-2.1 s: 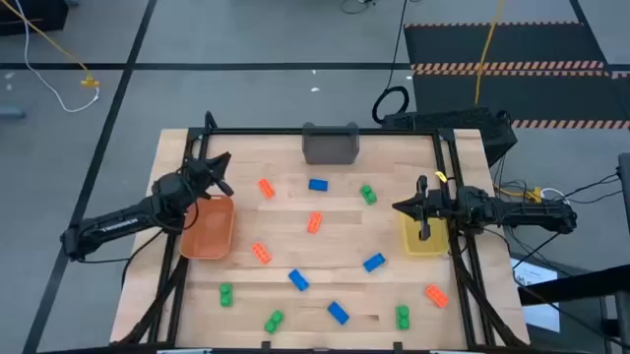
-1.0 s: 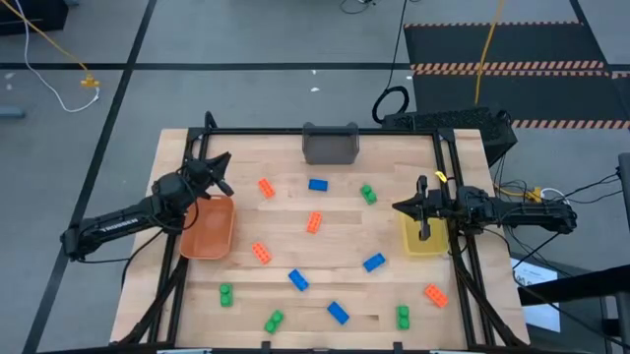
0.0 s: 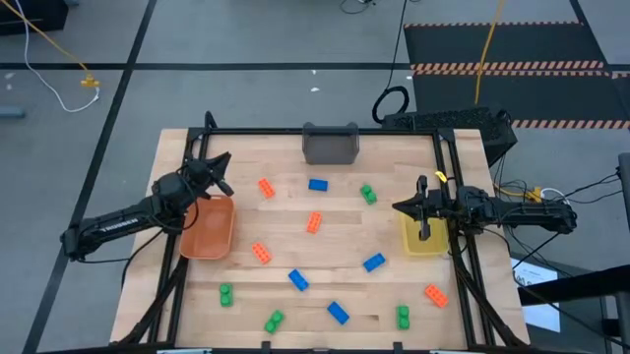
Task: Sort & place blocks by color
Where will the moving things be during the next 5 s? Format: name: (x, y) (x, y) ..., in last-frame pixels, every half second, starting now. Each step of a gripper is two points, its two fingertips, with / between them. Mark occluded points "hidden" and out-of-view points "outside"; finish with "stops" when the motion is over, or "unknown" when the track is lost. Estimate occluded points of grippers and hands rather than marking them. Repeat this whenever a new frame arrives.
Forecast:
orange block: (266, 188) (266, 188) (266, 188) (266, 188) (266, 188) (266, 188) hidden hidden hidden (329, 189) (332, 188)
robot's left gripper: (230, 153)/(232, 155) (230, 153)/(232, 155) (228, 150)/(229, 151) (244, 173)/(245, 175) (257, 167)/(262, 179) (275, 171)/(276, 186) (272, 179)/(263, 191) (268, 176)/(259, 186) (283, 177)/(280, 184) (326, 187)/(324, 195) (331, 186)/(330, 195)
robot's right gripper: (392, 208)/(392, 208) (392, 208)/(392, 208) (395, 202)/(395, 202) (400, 180)/(401, 178) (404, 174)/(408, 168) (404, 175)/(410, 165) (403, 175)/(410, 165) (405, 181)/(409, 170) (406, 180)/(410, 169) (390, 189)/(393, 177) (362, 192)/(365, 179)

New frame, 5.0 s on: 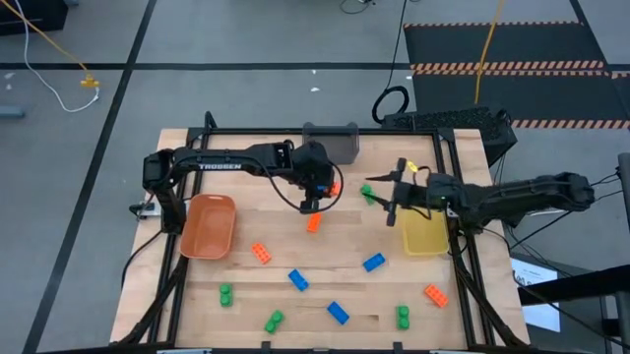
orange block: (332, 188) (328, 195) (328, 200) (328, 205) (327, 209) (327, 209) (327, 209) (325, 211) (331, 208) (347, 197) (364, 186)
robot's left gripper: (331, 186)/(330, 195) (323, 195)/(323, 203) (323, 197)/(323, 205) (326, 205)/(325, 213) (323, 209)/(322, 217) (323, 209)/(322, 217) (323, 209)/(322, 217) (318, 210)/(317, 218) (318, 212)/(317, 220) (319, 200)/(318, 215) (305, 165)/(308, 183)
robot's right gripper: (362, 192)/(365, 179) (337, 201)/(338, 188) (330, 205)/(330, 192) (328, 211)/(326, 199) (327, 215)/(326, 202) (329, 216)/(327, 204) (329, 214)/(326, 204) (327, 217)/(325, 207) (323, 219)/(321, 210) (324, 212)/(324, 208) (366, 187)/(366, 184)

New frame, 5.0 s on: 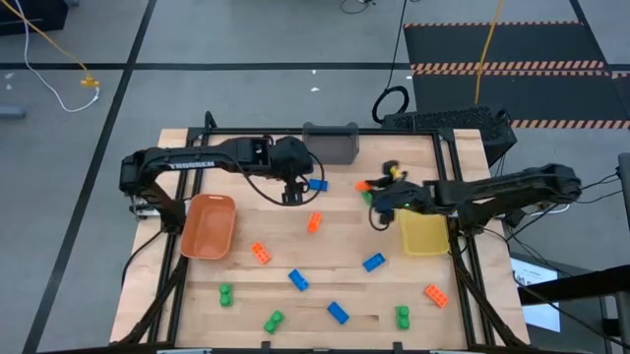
orange block: (364, 186) (390, 201) (420, 214) (426, 217) stops
robot's left gripper: (305, 165)/(308, 183) (308, 169)/(310, 186) (304, 184)/(306, 200) (309, 192)/(311, 208) (316, 205)/(316, 222) (315, 194)/(318, 209) (311, 175)/(314, 189) (318, 169)/(322, 183) (320, 174)/(324, 188) (335, 166)/(340, 180) (338, 171)/(341, 185)
robot's right gripper: (366, 187)/(366, 184) (401, 193)/(402, 190) (422, 210)/(423, 207) (424, 220)/(428, 210) (412, 223)/(417, 210) (381, 211)/(386, 196) (365, 198)/(374, 184) (365, 195)/(374, 184) (365, 195)/(373, 183) (362, 194)/(368, 185) (361, 190)/(364, 184)

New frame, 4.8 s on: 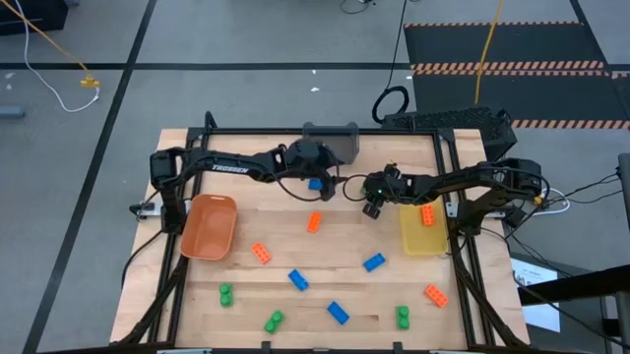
green block: (367, 193) (358, 186) (355, 187) (352, 187) stops
robot's left gripper: (344, 164)/(348, 179) (343, 180)/(343, 196) (345, 180)/(345, 196) (346, 181)/(346, 197) (347, 186)/(347, 192) (345, 188)/(346, 193) (340, 178)/(342, 196) (341, 174)/(344, 195) (347, 182)/(348, 200) stops
robot's right gripper: (363, 192)/(366, 186) (353, 190)/(355, 183) (350, 191)/(351, 184) (347, 191)/(348, 183) stops

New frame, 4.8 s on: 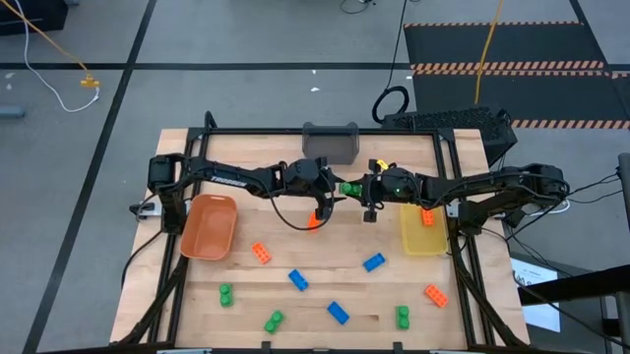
green block: (349, 189) (345, 186) (341, 184) (337, 181) (314, 184) (290, 187) (270, 204) hidden hidden hidden hidden
robot's left gripper: (345, 182)/(346, 198) (344, 185)/(345, 194) (343, 185)/(344, 193) (332, 177)/(334, 186) (315, 164)/(317, 173) (283, 185)/(286, 193) (236, 204)/(239, 212) (217, 207)/(222, 215) (206, 216)/(211, 224) (212, 218)/(224, 233) (257, 211)/(265, 227)
robot's right gripper: (344, 192)/(345, 185) (343, 194)/(344, 187) (343, 196)/(347, 177) (347, 199)/(349, 179) (347, 199)/(349, 179) (347, 199)/(350, 180) (348, 201)/(352, 182) (349, 203)/(353, 185) (347, 209)/(351, 190) stops

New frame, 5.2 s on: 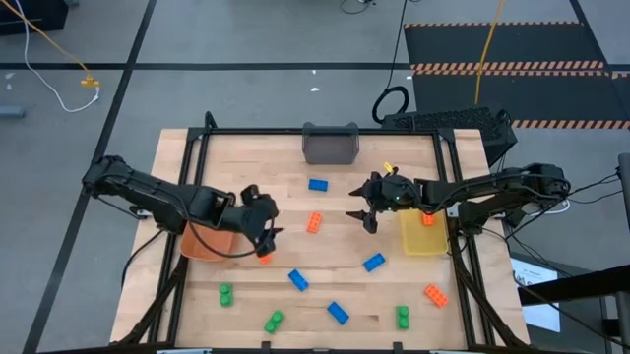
orange block: (314, 222) (314, 222) (314, 222) (314, 222) (314, 222) hidden hidden hidden (326, 183) (327, 175) (331, 174)
robot's left gripper: (280, 211)/(285, 227) (304, 198)/(307, 209) (306, 204)/(309, 214) (316, 210)/(320, 220) (311, 209)/(316, 219) (310, 213)/(316, 222) (308, 212)/(318, 227) (310, 211)/(317, 225) (319, 185)/(322, 192) (318, 144)/(322, 151) (336, 173)/(337, 181)
robot's right gripper: (344, 213)/(348, 195) (345, 212)/(347, 193) (349, 211)/(354, 193) (349, 206)/(356, 188) (351, 208)/(357, 190) (351, 205)/(358, 187) (352, 205)/(358, 187) (352, 205)/(358, 187) (352, 205)/(359, 187) (352, 205)/(358, 187) (355, 196)/(361, 177)

